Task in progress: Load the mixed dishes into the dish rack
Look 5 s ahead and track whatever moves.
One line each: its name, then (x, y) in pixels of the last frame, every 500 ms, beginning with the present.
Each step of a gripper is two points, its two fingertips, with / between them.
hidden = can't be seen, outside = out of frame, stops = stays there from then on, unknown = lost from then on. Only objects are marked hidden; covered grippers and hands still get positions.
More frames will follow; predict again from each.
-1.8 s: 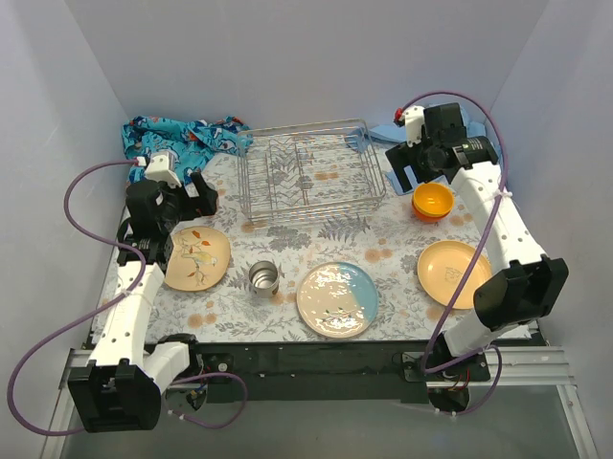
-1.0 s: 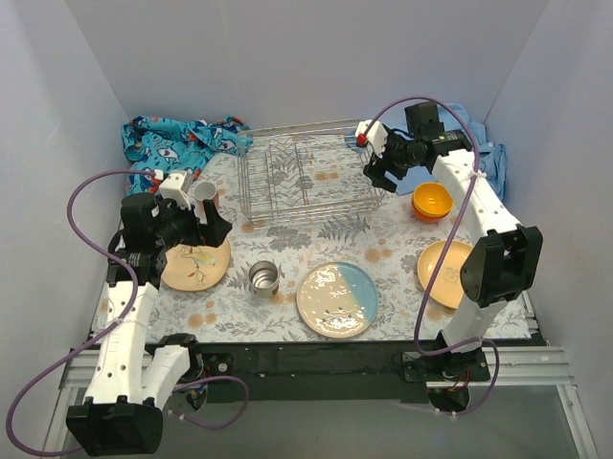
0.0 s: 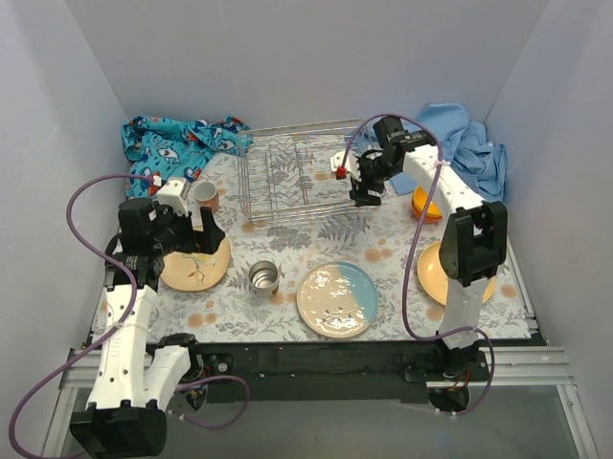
wire dish rack: (310, 172) (311, 174) (315, 176) (327, 176) (329, 178) (329, 178) (329, 184) (329, 190) stops
robot's left gripper: (191, 228)/(224, 232) (191, 229)/(223, 234) (224, 230)/(233, 232) (254, 218)/(256, 219) (248, 217)/(267, 219) (248, 218)/(267, 221) (250, 215)/(259, 215) (265, 201)/(270, 201) (270, 189)/(275, 190) (260, 195)/(273, 197) (234, 181)/(262, 189)
robot's right gripper: (355, 206)/(352, 183) (352, 206)/(352, 206) (343, 219)/(343, 219) (314, 222)/(321, 213) (374, 149)/(386, 142) (385, 158)/(392, 153) (391, 170)/(391, 170) (387, 186)/(387, 186) (387, 198)/(387, 198) (385, 205)/(385, 205) (381, 211)/(396, 206)

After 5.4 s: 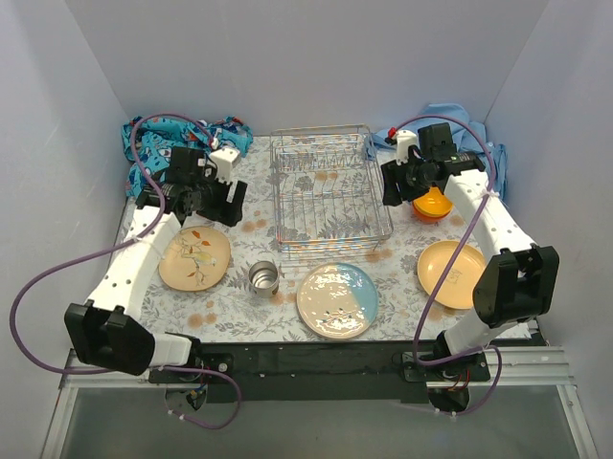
cream and brown metal cup: (263, 278) (263, 278) (263, 278) (256, 271) (239, 199) hidden hidden (288, 186) (301, 169) (318, 146) (332, 146)
robot's left gripper: (217, 207)/(242, 217) (237, 256)/(253, 266) (251, 263)/(263, 269) (253, 267)/(255, 268) (233, 229)/(235, 230) (240, 184)/(242, 186) (268, 182)/(269, 184) (282, 185)/(283, 187) (282, 185)/(286, 191) (262, 180)/(287, 210) (237, 189)/(268, 206)
robot's right gripper: (384, 202)/(398, 195) (379, 202)/(392, 196) (381, 206)/(394, 199) (380, 205)/(393, 198) (338, 164)/(348, 161) (309, 176)/(316, 192) (285, 179)/(295, 198) (285, 179)/(294, 197) (283, 175)/(291, 190) (288, 154)/(296, 159) (327, 135)/(341, 131)

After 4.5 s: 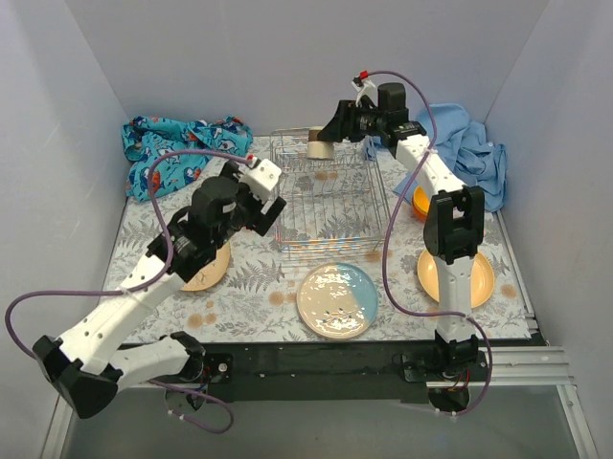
cream and brown metal cup: (320, 143) (333, 146) (341, 148) stops
pink mug: hidden hidden (206, 198) (206, 198) (206, 198) (206, 198) (211, 197) (222, 178) (245, 157) (279, 157) (284, 150)
robot's left gripper: (242, 182)/(273, 205) (248, 197)/(277, 212) (249, 206)/(278, 221) (216, 168)/(244, 175) (196, 183)/(215, 186) (207, 191)/(220, 193) (217, 200)/(219, 201) (231, 179)/(233, 181) (246, 147)/(250, 148) (285, 162)/(287, 163) (282, 149)/(284, 150)
robot's right gripper: (318, 136)/(330, 135) (332, 124)/(348, 117) (330, 113)/(335, 111) (330, 131)/(348, 122) (336, 153)/(352, 144) (337, 161)/(353, 153) (337, 162)/(353, 155) (312, 155)/(325, 156) (303, 147)/(312, 162) (302, 141)/(310, 161) (307, 150)/(318, 166)

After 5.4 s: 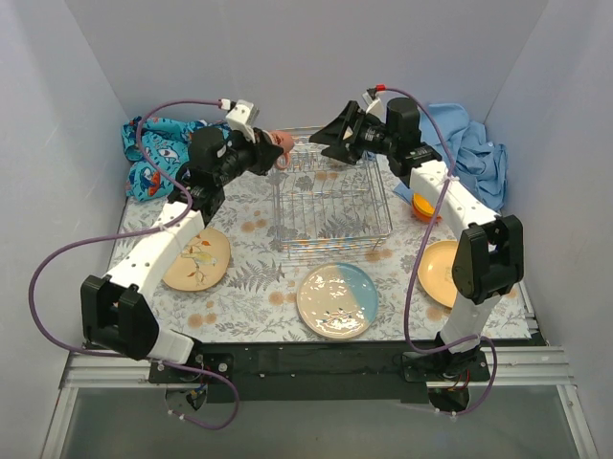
pink mug: (280, 145) (281, 169) (286, 184) (290, 186) (291, 185) (293, 168) (298, 139) (302, 137) (303, 141) (303, 145) (305, 129)
robot's left gripper: (281, 147)/(283, 149) (287, 181)/(289, 184) (287, 196)/(287, 198) (291, 196)/(291, 198) (295, 198)/(294, 200) (278, 206)/(286, 237) (271, 238)/(277, 275) (265, 238)/(276, 274) (263, 239)/(276, 274) (264, 242)/(278, 276) (265, 245)/(280, 278)
robot's right gripper: (310, 139)/(321, 152) (307, 145)/(318, 159) (305, 161)/(316, 177) (291, 167)/(303, 182) (290, 170)/(299, 181) (290, 145)/(299, 147) (293, 122)/(305, 116) (293, 127)/(306, 120) (292, 132)/(305, 123) (293, 138)/(303, 127) (295, 125)/(304, 112)

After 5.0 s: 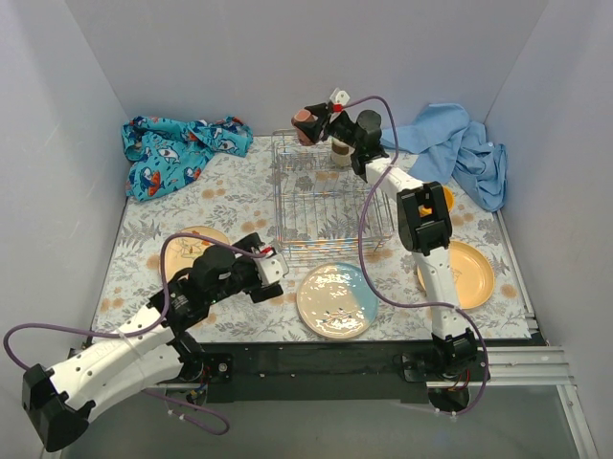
pink mug: (306, 127) (303, 141) (306, 136) (307, 135) (307, 137) (306, 141) (306, 148) (312, 149) stops
robot's left gripper: (265, 244)/(280, 277) (266, 248)/(281, 281) (268, 251)/(283, 282) (268, 250)/(284, 281) (269, 250)/(285, 281) (269, 253)/(285, 283) (270, 253)/(286, 283) (269, 253)/(286, 283) (265, 238)/(286, 269) (263, 189)/(293, 212) (272, 188)/(294, 195)
robot's right gripper: (295, 122)/(304, 109) (294, 140)/(300, 126) (299, 134)/(304, 119) (300, 132)/(307, 118) (300, 134)/(306, 119) (299, 138)/(304, 123) (299, 149)/(304, 134) (298, 154)/(309, 131) (303, 120)/(318, 94) (357, 112)/(384, 97) (381, 186)/(405, 176)

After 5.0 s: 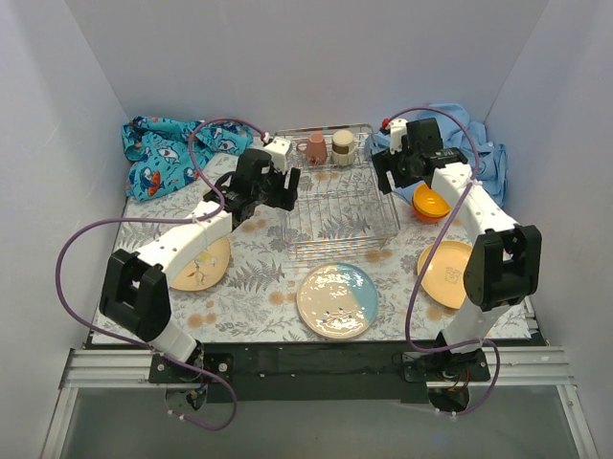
robot's left gripper: (272, 187)/(295, 195) (270, 200)/(291, 202) (269, 206)/(289, 208) (264, 214)/(287, 216) (249, 200)/(281, 206) (242, 194)/(271, 206) (246, 204)/(272, 214) (248, 198)/(274, 208) stops
robot's right gripper: (380, 187)/(404, 176) (380, 195)/(398, 187) (376, 194)/(388, 190) (365, 202)/(382, 195) (388, 189)/(412, 181) (430, 195)/(451, 191) (442, 190)/(459, 188) (435, 180)/(450, 177) (411, 196)/(422, 189) (411, 206)/(416, 202) (417, 204)/(417, 204)

